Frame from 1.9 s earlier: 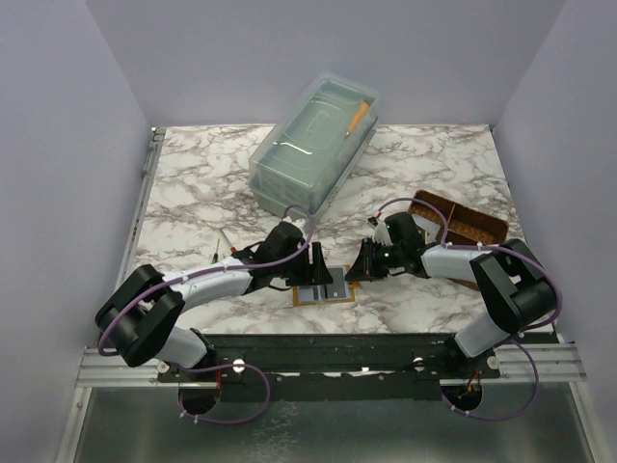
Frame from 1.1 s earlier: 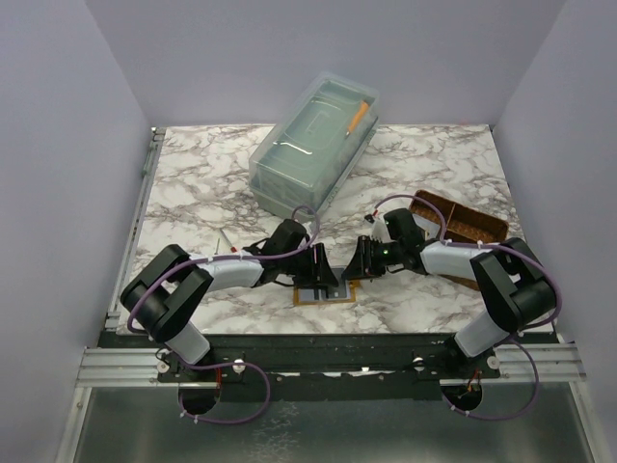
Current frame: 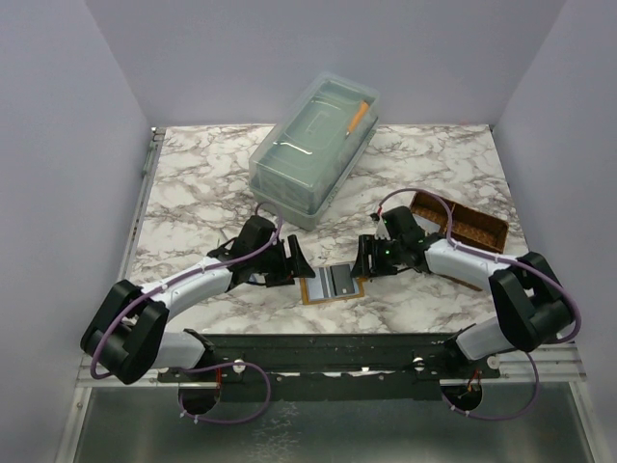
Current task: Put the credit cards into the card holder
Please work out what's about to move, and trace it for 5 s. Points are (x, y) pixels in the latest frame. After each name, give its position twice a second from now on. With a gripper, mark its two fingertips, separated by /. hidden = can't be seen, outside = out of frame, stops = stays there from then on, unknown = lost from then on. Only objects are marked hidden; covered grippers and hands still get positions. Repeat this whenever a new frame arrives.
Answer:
robot's left gripper: (296, 281)/(315, 275) (292, 287)/(310, 279) (297, 285)/(313, 275) (314, 265)/(327, 257) (328, 272)/(340, 265) (331, 275)/(333, 274) stops
robot's right gripper: (351, 274)/(367, 274) (363, 277)/(363, 277) (354, 279)/(354, 279) (349, 281)/(349, 281) (350, 277)/(361, 279) (347, 276)/(361, 276) (368, 280)/(374, 280) (348, 278)/(361, 277) (357, 278)/(371, 278) (356, 273)/(372, 272) (336, 274)/(352, 273)

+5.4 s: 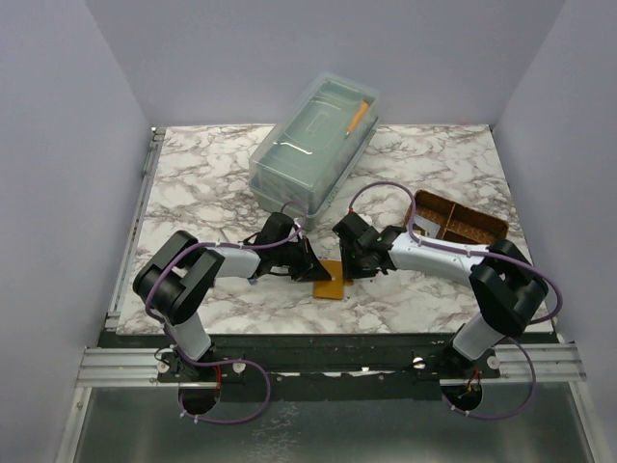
robot's right gripper: (346, 276)/(356, 275) (356, 277)/(358, 276) (352, 275)/(352, 275) (337, 272)/(337, 272) (334, 274)/(334, 274) (336, 276)/(340, 275) (335, 278)/(344, 276) (340, 278)/(342, 278) (341, 274)/(341, 274) (330, 274)/(330, 274) (338, 274)/(350, 273)

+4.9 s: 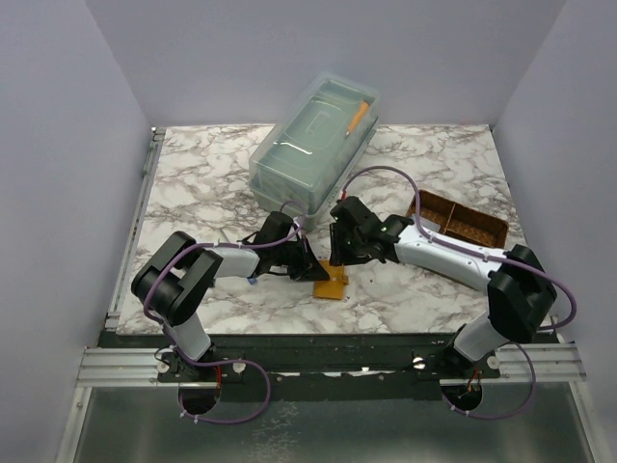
robot's right gripper: (331, 264)/(342, 263) (341, 283)/(355, 282) (335, 276)/(346, 276) (339, 274)/(339, 274) (339, 278)/(348, 277) (349, 277)/(350, 277) (342, 273)/(342, 273) (338, 277)/(338, 277) stops

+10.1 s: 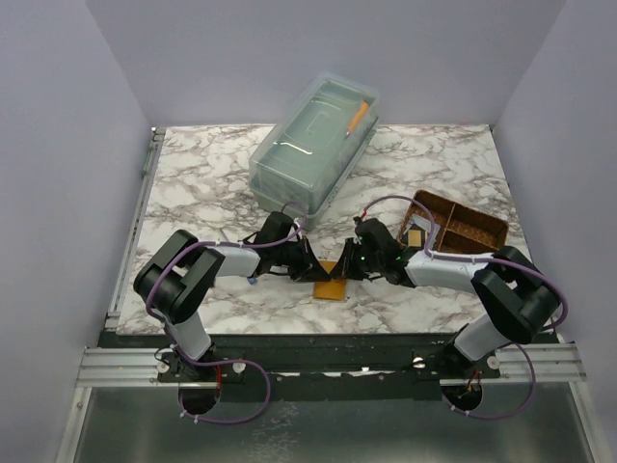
orange leather card holder: (330, 280) (330, 280) (330, 280) (330, 280) (312, 278) (291, 275) (292, 277) (292, 281) (298, 283) (320, 283) (341, 283)
robot's left gripper: (329, 277)/(329, 277) (329, 277)/(329, 277) (331, 277)/(331, 277) (329, 275)/(329, 275) (326, 268)/(326, 268) (298, 264)/(298, 264) (262, 258)/(264, 257) (277, 277)/(277, 277) (279, 274)/(279, 274) (285, 277)/(290, 275) (318, 286)/(324, 284)
robot's right gripper: (331, 276)/(331, 276) (331, 275)/(331, 275) (332, 277)/(332, 277) (331, 275)/(331, 275) (318, 272)/(318, 272) (295, 270)/(295, 270) (302, 277)/(302, 277) (296, 272)/(296, 272) (299, 271)/(299, 271) (321, 270)/(337, 269) (349, 209)/(382, 206)

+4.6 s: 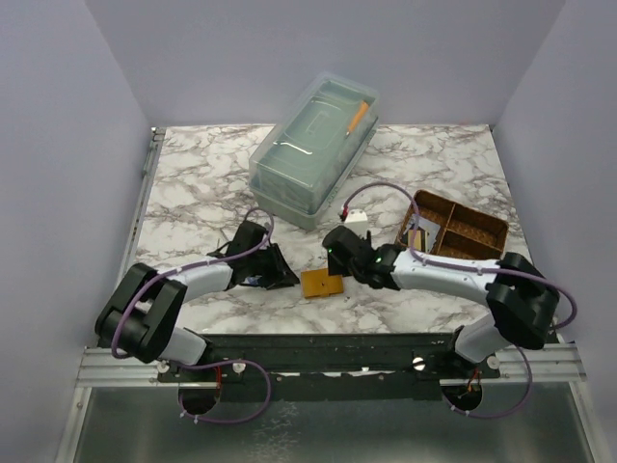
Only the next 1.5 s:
orange leather card holder: (322, 283) (343, 283) stops
robot's left gripper: (294, 282)/(299, 280) (313, 277)/(325, 273) (278, 193)/(308, 192) (251, 141)/(288, 147)
robot's right gripper: (332, 262)/(353, 259) (358, 191)/(396, 189) (416, 140)/(462, 138) (448, 122)/(496, 120)

